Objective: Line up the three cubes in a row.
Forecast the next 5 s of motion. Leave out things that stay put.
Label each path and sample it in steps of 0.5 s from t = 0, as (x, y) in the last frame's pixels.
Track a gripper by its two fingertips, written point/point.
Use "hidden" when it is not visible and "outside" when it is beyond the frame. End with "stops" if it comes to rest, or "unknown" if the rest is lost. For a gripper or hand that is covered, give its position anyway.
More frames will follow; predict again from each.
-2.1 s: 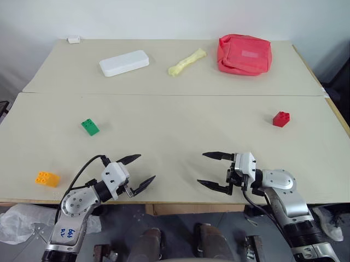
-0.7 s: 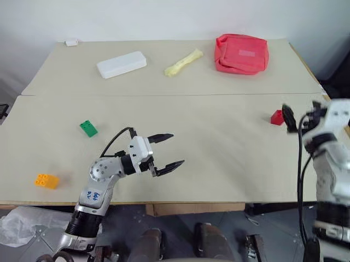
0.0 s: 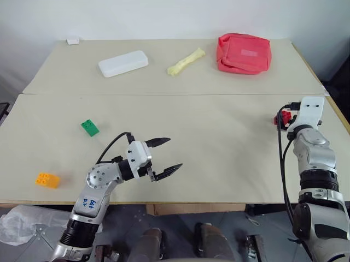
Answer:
red toy block: (282, 118) (283, 118) hidden (281, 118) (276, 117) (256, 122) (196, 146) (195, 148) stops
left gripper: (171, 139)/(183, 164) (167, 139)/(179, 162) (160, 141)/(173, 163) (164, 141)/(177, 163) (167, 140)/(180, 164) (166, 142)/(178, 166) (148, 152)/(159, 174) (137, 154)/(152, 175) (78, 170)/(104, 176) (60, 163)/(89, 163) (79, 127)/(103, 127)
right gripper: (302, 115)/(278, 116) (284, 110)/(274, 109) (259, 100)/(253, 100) (282, 100)/(264, 104) (279, 106)/(265, 113) (262, 117)/(252, 126) (199, 140)/(195, 153) (198, 138)/(195, 156) (192, 132)/(191, 161) (188, 139)/(187, 169) (197, 136)/(193, 165)

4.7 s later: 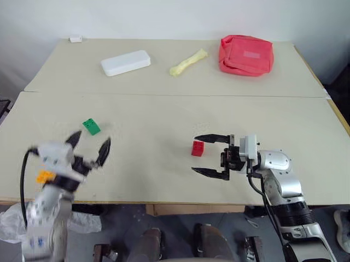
green toy block: (91, 127) (90, 127) (95, 124) hidden hidden hidden hidden (109, 115) (109, 116) (117, 107) (152, 131)
orange toy block: (49, 178) (48, 180) (51, 176) (51, 176) (51, 176) (52, 175) (53, 174) (51, 176) (53, 174) (58, 169) hidden
left gripper: (81, 130)/(110, 137) (77, 125)/(99, 120) (83, 128)/(102, 122) (86, 130)/(107, 120) (87, 129)/(110, 115) (82, 120)/(102, 104) (92, 116)/(105, 105) (74, 104)/(101, 101) (99, 111)/(119, 113) (112, 106)/(128, 108) (153, 124)/(160, 139)
right gripper: (194, 138)/(191, 168) (199, 135)/(195, 164) (199, 135)/(195, 164) (199, 136)/(194, 165) (199, 137)/(194, 165) (199, 139)/(195, 168) (200, 140)/(195, 168) (200, 144)/(195, 171) (199, 143)/(193, 171) (201, 144)/(195, 172) (219, 150)/(212, 177)

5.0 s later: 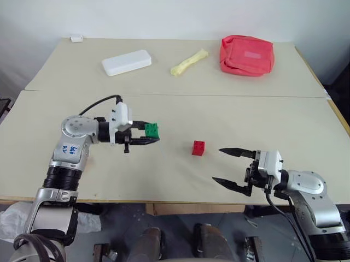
green toy block: (152, 131) (165, 141) (169, 144) (166, 143) (165, 143) stops
orange toy block: hidden (74, 162) (73, 162) (71, 164) (70, 165) (70, 165) (74, 163) (74, 163) (71, 165) (51, 179) (59, 175)
left gripper: (153, 124)/(160, 139) (167, 135)/(171, 149) (173, 135)/(174, 152) (142, 128)/(147, 148) (106, 136)/(112, 151) (80, 153)/(83, 161) (64, 162)/(65, 164) (67, 160)/(68, 161) (60, 162)/(61, 163) (41, 182)/(43, 184) (54, 165)/(55, 167)
right gripper: (219, 150)/(212, 177) (230, 156)/(222, 185) (230, 159)/(223, 188) (215, 157)/(211, 187) (203, 153)/(201, 184) (197, 150)/(195, 182) (192, 147)/(190, 180) (193, 146)/(190, 179) stops

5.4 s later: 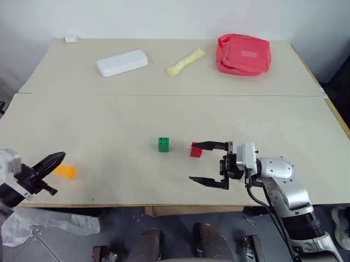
orange toy block: (65, 171) (65, 172) (66, 173) (68, 177) (68, 178) (67, 179) (65, 180) (83, 160) (119, 144) (138, 141) (140, 140)
left gripper: (64, 152)/(66, 153) (67, 167)/(69, 169) (72, 172)/(73, 173) (86, 181)/(88, 183) (60, 176)/(73, 183) (48, 169)/(67, 183) (61, 168)/(75, 185) (87, 150)/(94, 164) (127, 137)/(128, 148) (147, 133)/(146, 147) (150, 128)/(149, 150)
right gripper: (191, 145)/(189, 177) (194, 146)/(190, 177) (194, 146)/(190, 177) (194, 146)/(190, 177) (193, 145)/(188, 176) (192, 145)/(188, 176) (192, 145)/(189, 176) (194, 146)/(191, 177) (204, 146)/(200, 176) (213, 147)/(207, 176) (215, 147)/(208, 177)

